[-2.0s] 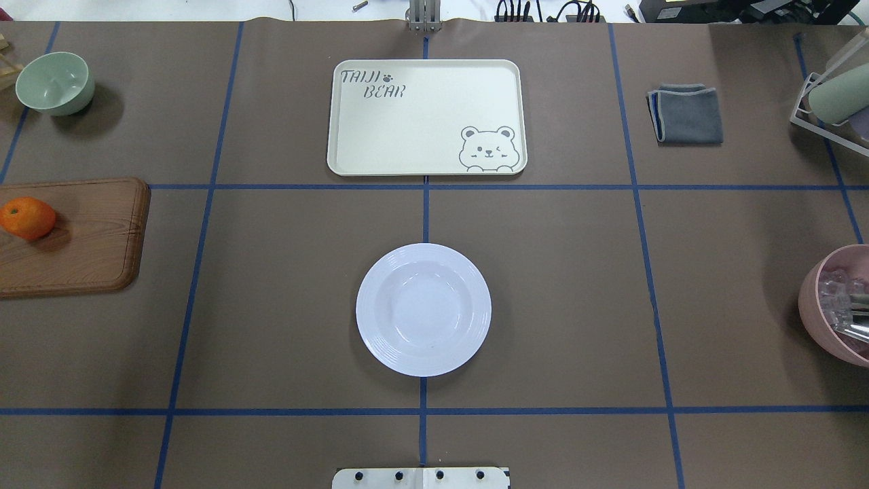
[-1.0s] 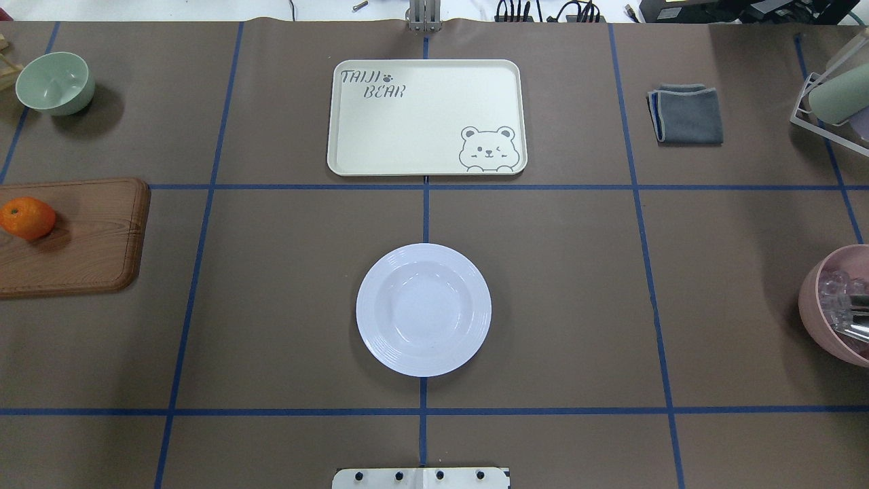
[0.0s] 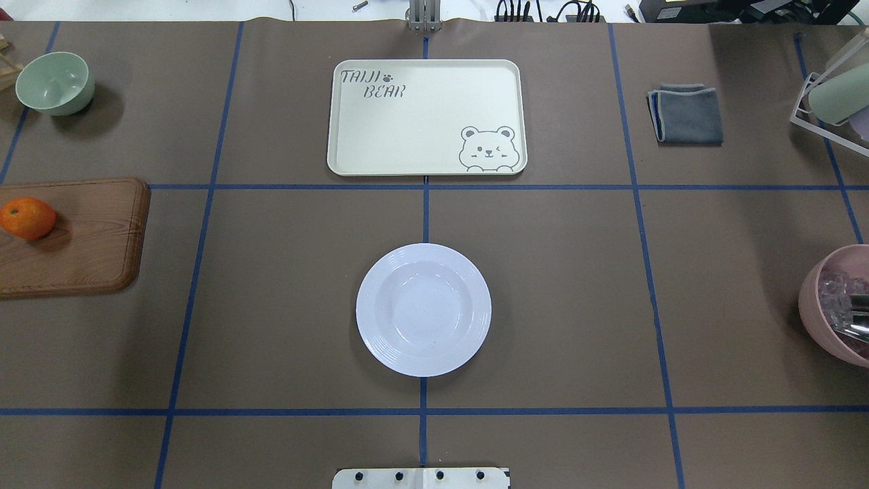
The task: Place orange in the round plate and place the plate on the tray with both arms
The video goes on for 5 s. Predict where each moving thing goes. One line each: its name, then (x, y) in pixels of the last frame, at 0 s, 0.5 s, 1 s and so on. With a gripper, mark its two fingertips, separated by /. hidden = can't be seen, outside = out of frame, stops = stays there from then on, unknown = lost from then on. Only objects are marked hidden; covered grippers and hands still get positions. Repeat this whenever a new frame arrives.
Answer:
orange: (27, 217) (27, 217) (27, 217) (27, 217) (32, 217) (61, 194) (164, 183) (306, 221) (419, 280) (442, 302) (429, 301)
robot's left gripper: outside outside (6, 203)/(48, 214) (23, 214)/(65, 227) (34, 213)/(70, 224) (64, 195)/(95, 203) (163, 181)/(201, 181) (301, 220)/(344, 217) (407, 282)/(448, 277) (434, 308)/(474, 302) (415, 305)/(455, 300)
robot's right gripper: outside (802, 138)/(858, 135) (765, 155)/(821, 153) (763, 157)/(819, 155) (762, 158)/(818, 155) (752, 161)/(807, 158) (703, 161)/(755, 165) (642, 155)/(692, 169) (583, 163)/(631, 181) (569, 169)/(618, 187) (568, 171)/(616, 188)

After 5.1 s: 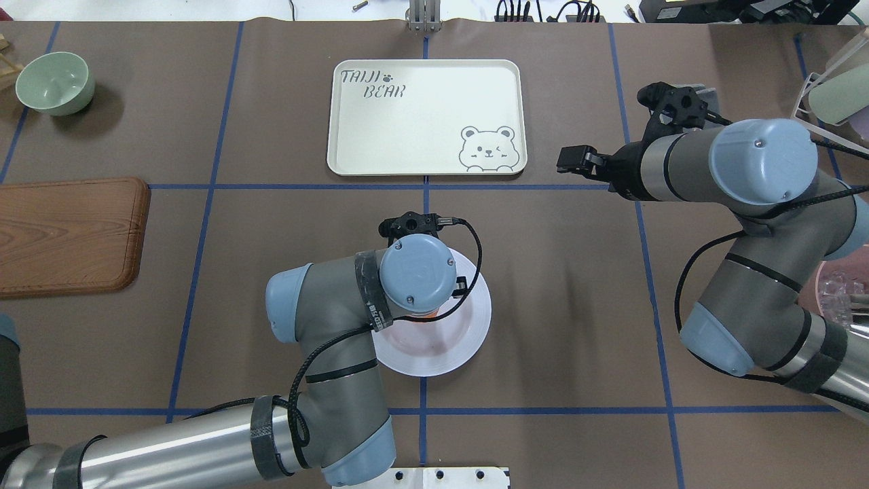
robot's left gripper: (409, 306)/(449, 301) (401, 307)/(452, 301) (400, 295)/(455, 291) (287, 229)/(343, 231) (124, 150)/(178, 167) outside outside outside outside outside outside
robot's right gripper: (568, 171)/(616, 189) (568, 172)/(616, 189) (567, 171)/(615, 190) (544, 177)/(582, 211) (515, 203)/(541, 248) (493, 242)/(519, 285) (479, 305)/(507, 343) (477, 350)/(502, 378) (471, 353)/(488, 374) (469, 342)/(482, 360) (467, 334)/(478, 350)

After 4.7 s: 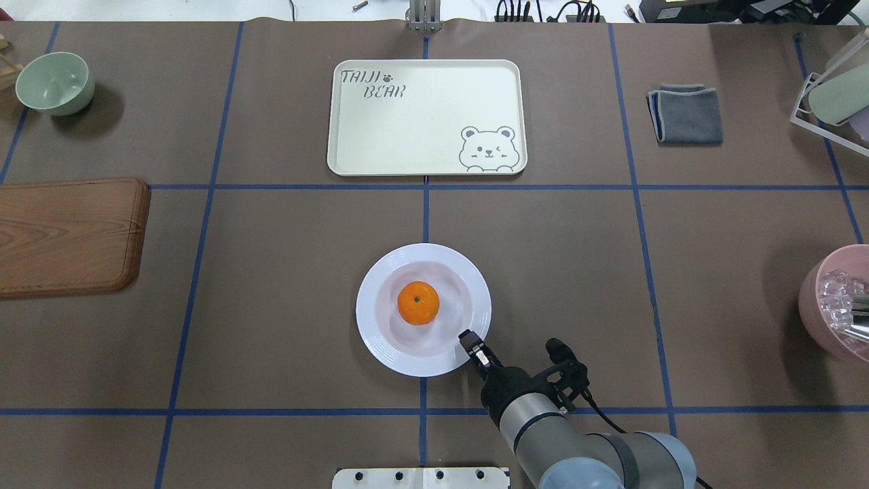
orange: (418, 303) (414, 297) (415, 285) (409, 257) (405, 219) (402, 176) (410, 115) (430, 77) (426, 84) stops
white round plate: (424, 310) (420, 304) (417, 296) (412, 275) (408, 239) (405, 196) (412, 130) (429, 90) (424, 97) (420, 103) (420, 103)
robot's right gripper: (470, 339)/(482, 356) (463, 330)/(474, 347) (462, 328)/(467, 336) (455, 304)/(456, 307) (455, 272)/(455, 274) (445, 204)/(445, 206) (442, 142)/(442, 144) (455, 116)/(455, 118) (445, 127)/(445, 130) (436, 140)/(450, 165) (476, 130)/(517, 155)

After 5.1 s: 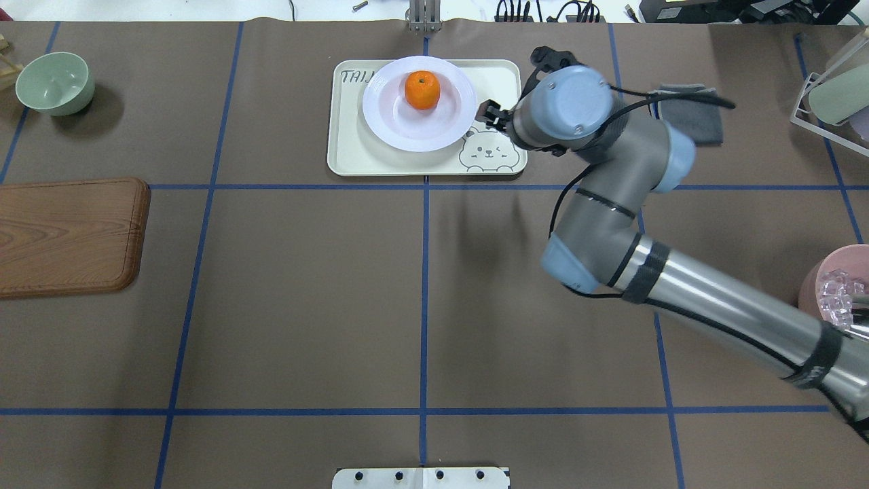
robot's right gripper: (500, 128)/(544, 148) (680, 89)/(735, 87) outside outside outside outside outside stops

